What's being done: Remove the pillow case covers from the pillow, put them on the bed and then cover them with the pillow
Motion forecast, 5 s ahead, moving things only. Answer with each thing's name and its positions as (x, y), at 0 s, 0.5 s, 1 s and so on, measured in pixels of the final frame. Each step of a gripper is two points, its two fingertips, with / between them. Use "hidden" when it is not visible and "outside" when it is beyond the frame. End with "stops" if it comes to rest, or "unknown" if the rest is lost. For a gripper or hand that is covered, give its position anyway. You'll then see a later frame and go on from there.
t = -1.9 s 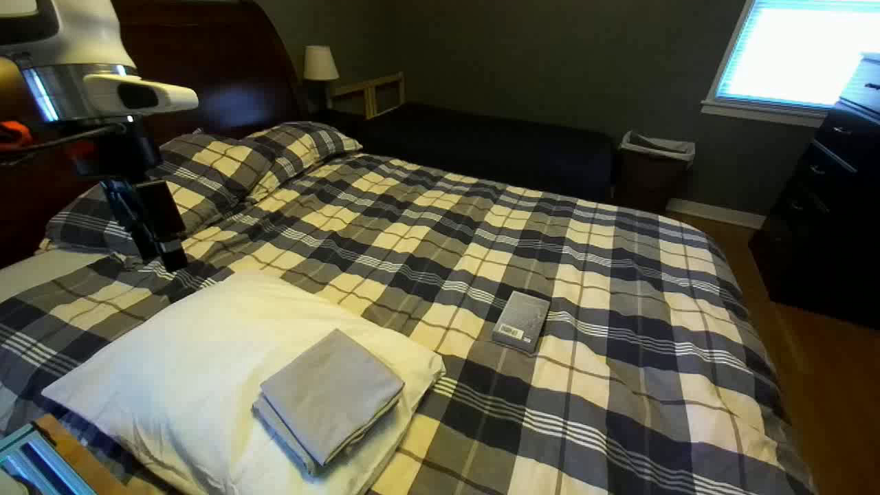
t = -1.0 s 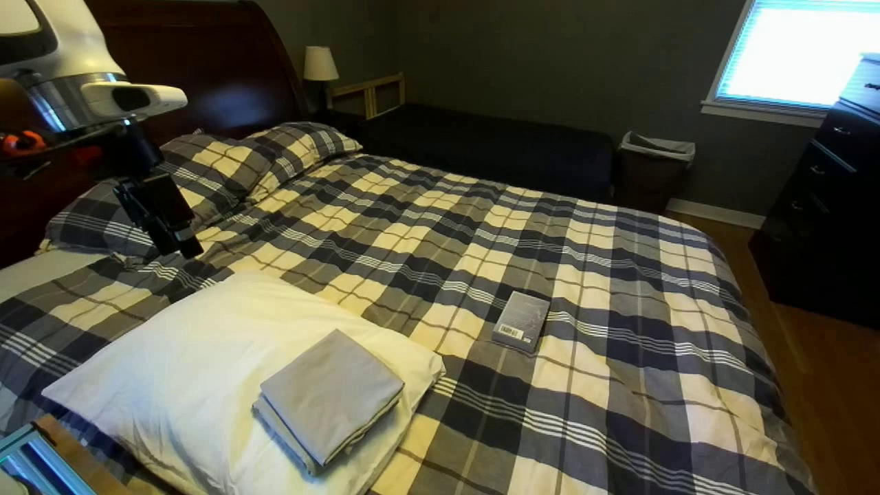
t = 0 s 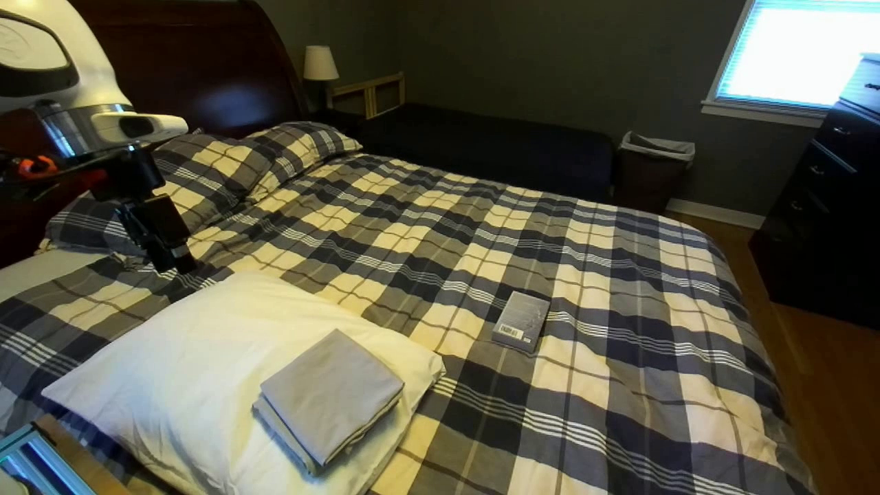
folded gray pillowcases: (329, 400) (329, 400) (329, 400) (329, 400) (329, 400) (329, 400) (329, 400) (329, 400) (329, 400) (337, 407) (362, 410)
gripper: (193, 270)/(171, 270) (203, 269)/(182, 269) (281, 276)/(252, 278) (318, 314)/(288, 307) (317, 345)/(288, 336) (320, 345)/(291, 336) (327, 363)/(300, 353) (331, 361)/(303, 352) (325, 375)/(299, 365) (333, 389)/(319, 385) (355, 391)/(350, 389)

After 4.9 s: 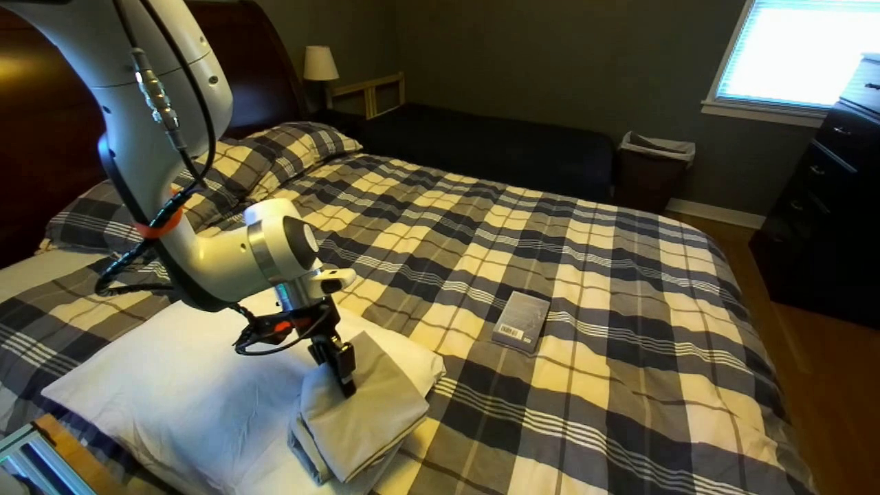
folded gray pillowcases: (357, 410) (388, 414) (416, 424) (443, 435) (462, 457) (461, 467) (454, 466) stops
gripper: (351, 391)/(346, 389) (385, 392)/(382, 390) (401, 387)/(398, 384) (434, 414)/(431, 410) (471, 455)/(468, 449) (459, 464)/(457, 458) (452, 456)/(446, 443) (426, 421)/(411, 397) (392, 408)/(374, 382) (366, 404)/(345, 373) (360, 414)/(339, 381)

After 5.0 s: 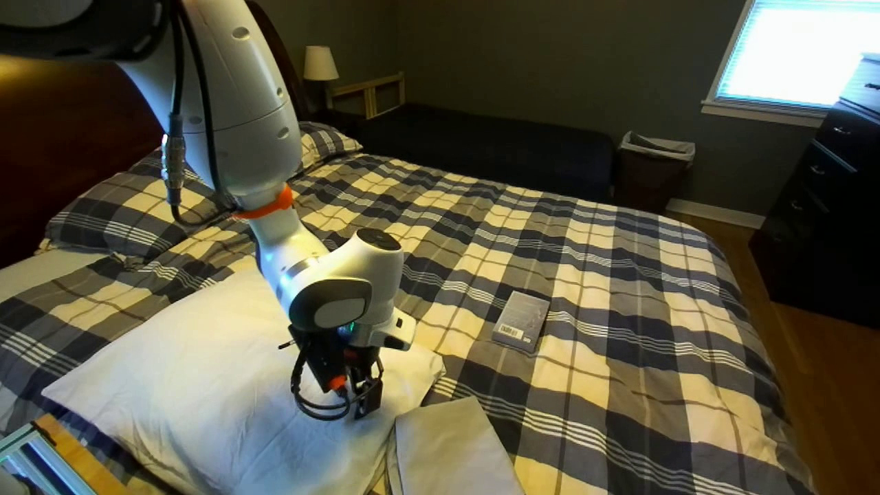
white pillow: (245, 389) (245, 389) (245, 388) (246, 386) (253, 383) (260, 379) (290, 383) (327, 389) (357, 396) (358, 391) (360, 381)
gripper: (360, 414)/(339, 381) (360, 422)/(343, 395) (357, 413)/(351, 404) (354, 402)/(353, 400) (357, 380)/(355, 378) (369, 358)/(367, 356) (402, 344)/(400, 342) (433, 342)/(431, 340) (463, 346)/(462, 344) (455, 320)/(453, 318) (437, 299)/(436, 297)

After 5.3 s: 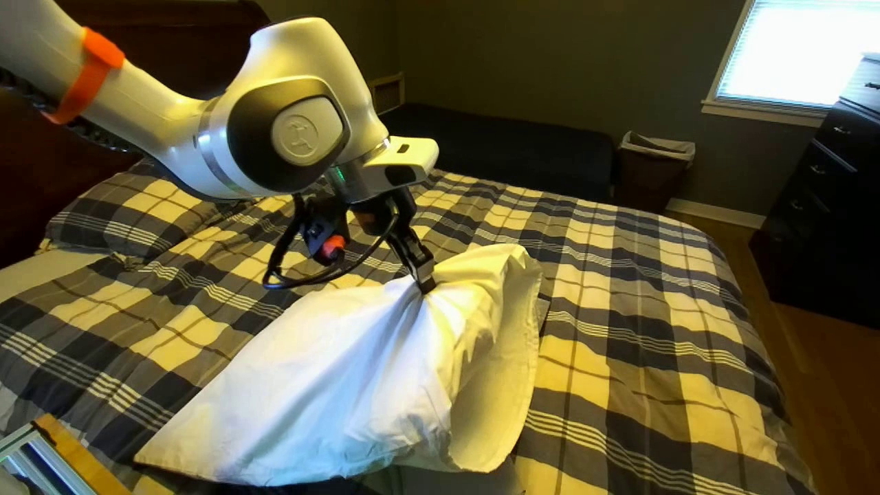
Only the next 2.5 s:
white pillow: (362, 375) (378, 390) (403, 404) (402, 424) (395, 435) (395, 435)
gripper: (430, 289)/(428, 288) (446, 302)/(444, 300) (478, 326)/(476, 324) (499, 344)/(492, 334) (496, 312)/(475, 288) (439, 307)/(419, 279)

